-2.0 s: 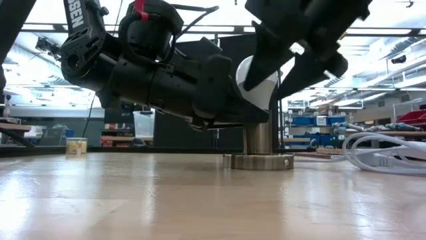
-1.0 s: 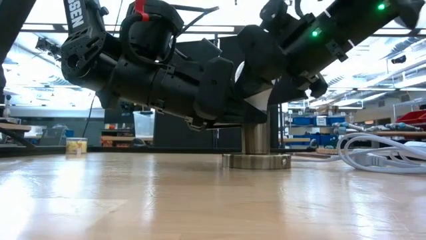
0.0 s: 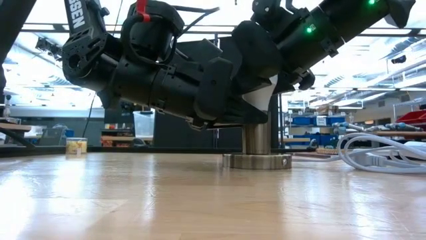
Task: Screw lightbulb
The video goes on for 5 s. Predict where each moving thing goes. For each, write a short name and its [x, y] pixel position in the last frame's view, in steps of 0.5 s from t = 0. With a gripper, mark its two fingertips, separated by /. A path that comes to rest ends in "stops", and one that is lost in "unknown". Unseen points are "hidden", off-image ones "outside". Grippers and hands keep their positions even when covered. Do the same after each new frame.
white lightbulb: [256, 87] [265, 80] [268, 76] [263, 77] stops
coiled white power cord: [380, 154] [387, 154] [395, 155] stops
robot's left gripper: [256, 131]/[265, 128] [260, 132]/[267, 131] [266, 128]/[269, 127] stops
robot's right gripper: [229, 97]/[246, 99] [232, 99]/[242, 99] [262, 93]/[250, 95] [279, 62]/[268, 76] [290, 60]/[280, 72] [283, 91]/[280, 85] [286, 77]/[276, 81] [292, 95]/[284, 80] [275, 85]/[266, 84] [293, 97]/[282, 86] [279, 86]/[267, 87]

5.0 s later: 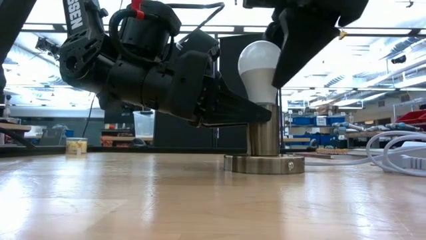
white lightbulb: [262, 75] [262, 75] [260, 78] [261, 75] [261, 78] [274, 131] [300, 145] [323, 146] [327, 146] [331, 145] [324, 146]
coiled white power cord: [395, 155] [395, 155] [395, 155] [397, 155] [395, 155] [395, 155] [389, 154] [383, 154] stops
robot's left gripper: [265, 127]/[270, 126] [265, 129]/[269, 127] [264, 129]/[269, 127] [265, 129]/[269, 127] [264, 129]/[269, 128] [264, 129]/[269, 128] [257, 124]/[269, 121] [286, 115]/[307, 115] [299, 96]/[310, 98] [300, 92]/[309, 92] [270, 56]/[273, 49]
robot's right gripper: [279, 86]/[267, 87] [293, 97]/[278, 86] [273, 90]/[262, 82] [296, 96]/[287, 80] [269, 85]/[265, 81] [299, 96]/[292, 84] [330, 128]/[333, 110] [347, 127]/[365, 120] [349, 106]/[362, 104] [345, 76]/[349, 78] [360, 67]/[350, 78]

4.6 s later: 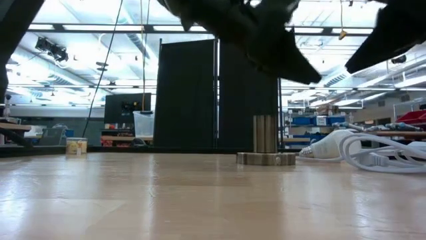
white lightbulb: [332, 145] [322, 146] [311, 146] [302, 146] [304, 146] [318, 146] [328, 146] [330, 145] [322, 146] [311, 146] [308, 146]
robot's left gripper: [306, 84]/[315, 83] [247, 66]/[248, 61] [172, 110]/[166, 108] [111, 119]/[110, 119] [70, 126]/[70, 126] [59, 151]/[59, 151] [67, 138]/[67, 138] [75, 111]/[75, 111] [79, 44]/[79, 44] [71, 36]/[71, 36] [63, 40]/[63, 40]
robot's right gripper: [347, 69]/[349, 71] [361, 72]/[348, 82] [360, 82]/[348, 86] [357, 88]/[355, 89] [373, 96]/[368, 97] [386, 80]/[379, 83] [385, 72]/[378, 76] [387, 91]/[381, 95] [395, 132]/[389, 134] [389, 65]/[383, 72] [386, 29]/[380, 36]

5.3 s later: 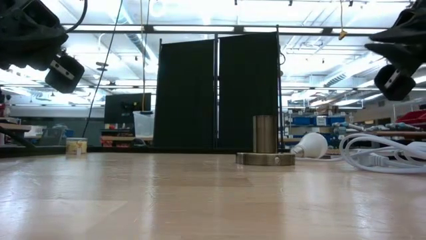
white lightbulb: [311, 146] [324, 146] [330, 145] [329, 145] [320, 146] [311, 146] [312, 146] [317, 146] [326, 146] [327, 146] [321, 146]
robot's left gripper: [62, 46]/[62, 46] [72, 46]/[72, 46] [93, 56]/[93, 56] stops
robot's right gripper: [370, 39]/[366, 46] [339, 52]/[338, 57] [327, 72]/[328, 76] stops

